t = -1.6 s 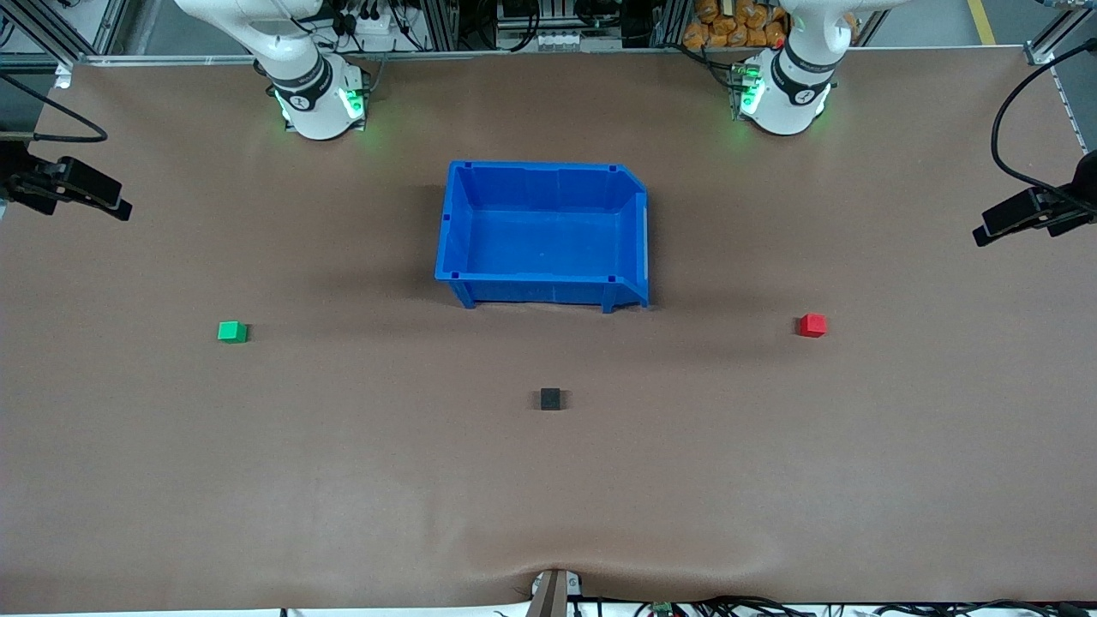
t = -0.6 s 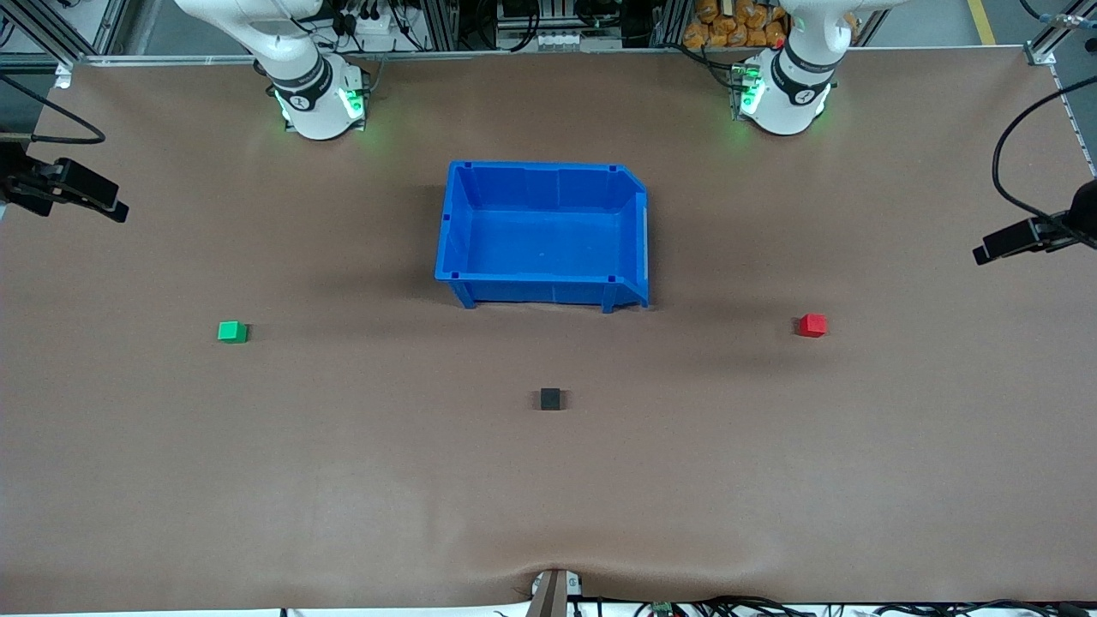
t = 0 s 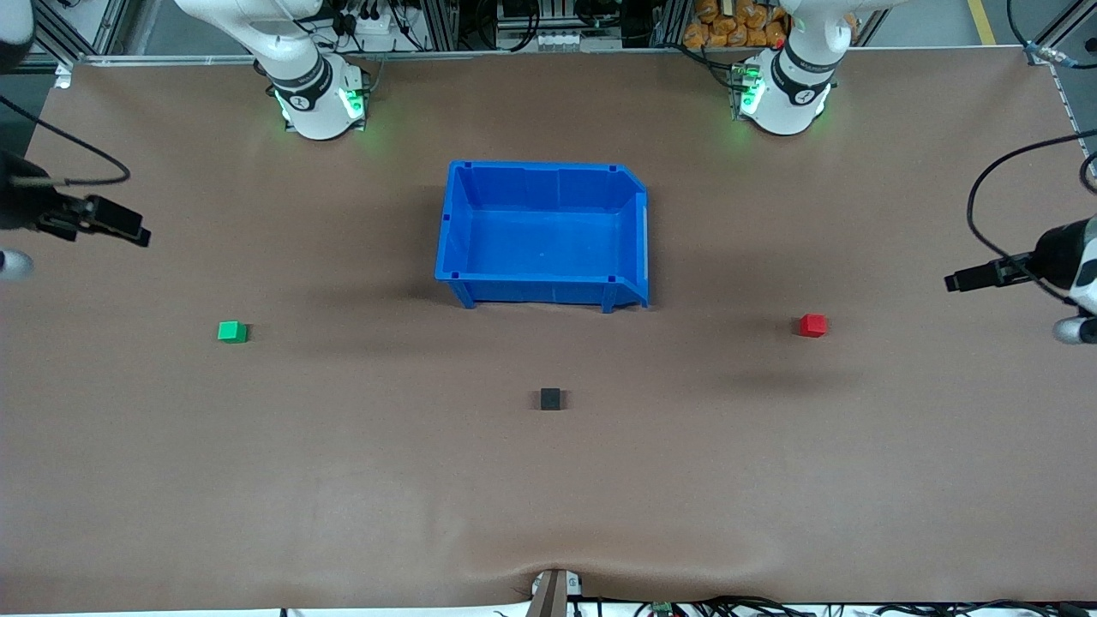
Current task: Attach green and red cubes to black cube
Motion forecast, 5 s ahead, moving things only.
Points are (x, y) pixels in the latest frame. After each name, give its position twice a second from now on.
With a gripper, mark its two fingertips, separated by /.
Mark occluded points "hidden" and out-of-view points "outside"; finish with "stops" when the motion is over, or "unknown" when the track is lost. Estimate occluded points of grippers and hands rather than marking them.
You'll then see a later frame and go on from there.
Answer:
green cube: (231, 333) (231, 333) (231, 333) (231, 333) (231, 333) (231, 333) (231, 333) (234, 333) (221, 347) (226, 371) (267, 389)
red cube: (812, 326) (812, 326) (812, 326) (812, 326) (812, 326) (812, 326) (812, 326) (805, 330) (791, 348) (760, 367) (713, 378)
robot's left gripper: (957, 281)/(1015, 267) (911, 329)/(965, 318) (859, 367)/(909, 359) (820, 362)/(867, 359) (797, 347)/(841, 345) (792, 336)/(833, 336) (807, 335)/(828, 336) (805, 336)/(824, 336) (793, 357)/(811, 353) (771, 383)/(786, 372) (730, 395)/(740, 379)
robot's right gripper: (80, 235)/(147, 240) (114, 263)/(177, 268) (166, 294)/(224, 296) (186, 319)/(238, 319) (182, 328)/(228, 321) (201, 338)/(244, 330) (205, 337)/(248, 329) (225, 330)/(243, 326) (220, 346)/(237, 338) (194, 385)/(211, 369) (258, 403)/(270, 381)

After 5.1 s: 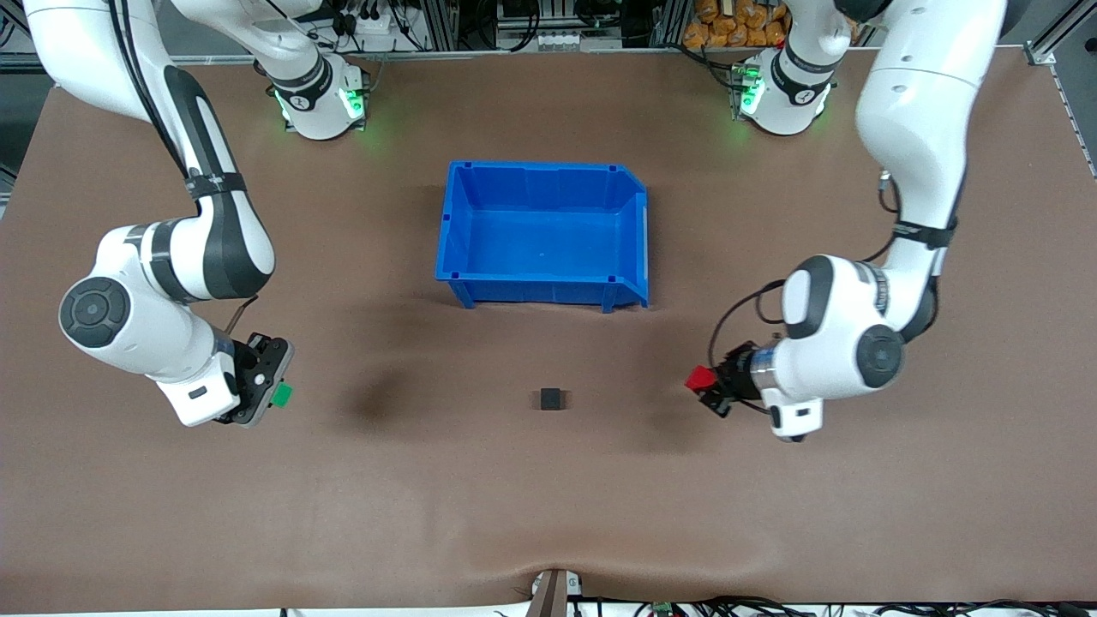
green cube: (278, 394) hidden hidden hidden hidden hidden hidden hidden hidden hidden (531, 401)
red cube: (701, 381) (661, 392) (621, 404) (596, 405) (579, 402) (572, 400) stops
robot's left gripper: (705, 394)/(715, 376) (667, 400)/(674, 381) (625, 417)/(628, 397) (599, 418)/(601, 398) (586, 414)/(586, 395) (575, 413)/(575, 392) (576, 424)/(576, 379) (641, 434)/(647, 385) (703, 433)/(716, 383) (782, 435)/(804, 387) (829, 429)/(867, 395)
robot's right gripper: (266, 402)/(276, 381) (304, 400)/(311, 378) (316, 418)/(319, 396) (360, 412)/(361, 391) (368, 412)/(369, 390) (398, 402)/(399, 381) (439, 393)/(442, 372) (466, 401)/(470, 381) (504, 398)/(509, 379) (511, 404)/(516, 385) (517, 410)/(522, 391)

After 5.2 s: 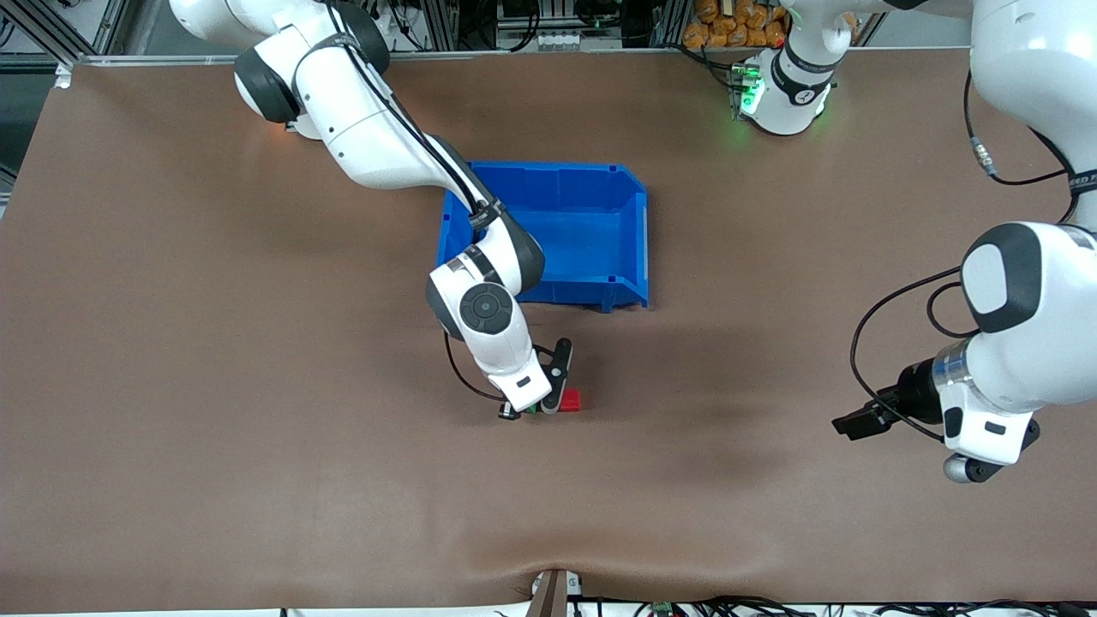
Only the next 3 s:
robot's left gripper: (846, 427)/(888, 397) (884, 374)/(943, 365) (927, 272)/(997, 269) (969, 165)/(1045, 167) (967, 150)/(1044, 150) (965, 161)/(1043, 161) (962, 168)/(1039, 169)
robot's right gripper: (521, 408)/(525, 390) (527, 413)/(535, 381) (494, 435)/(511, 392) (363, 441)/(401, 395) (163, 397)/(225, 356) (78, 290)/(146, 266) (86, 223)/(148, 223)

